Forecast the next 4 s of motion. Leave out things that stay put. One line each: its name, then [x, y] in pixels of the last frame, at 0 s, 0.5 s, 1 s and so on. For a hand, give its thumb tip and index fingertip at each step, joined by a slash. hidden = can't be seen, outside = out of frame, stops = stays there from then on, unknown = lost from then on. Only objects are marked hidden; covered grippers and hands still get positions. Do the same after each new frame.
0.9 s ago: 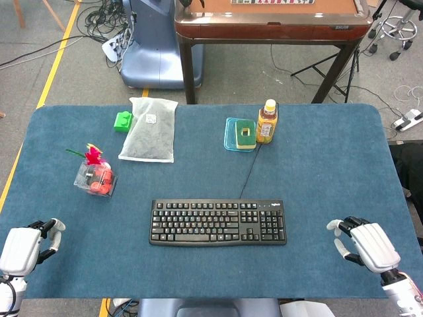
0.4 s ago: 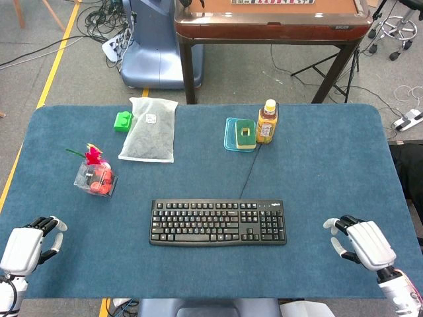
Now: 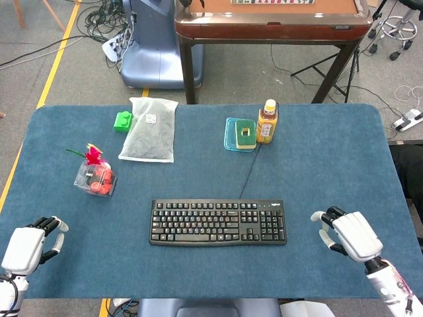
left hand: [62, 234]/[67, 230] [59, 234]/[65, 230] [57, 233]/[63, 229] [56, 232]/[61, 228] [54, 231]/[59, 228] [53, 231]/[58, 227] [52, 231]/[57, 227] [55, 232]/[60, 229] [59, 233]/[64, 230]
right hand: [321, 230]/[312, 219] [293, 221]/[283, 212] [269, 217]/[260, 211] [260, 219]/[253, 213] [256, 220]/[249, 216] [255, 222]/[248, 218] [254, 222]/[247, 218] [270, 217]/[261, 210] [319, 223]/[309, 217]

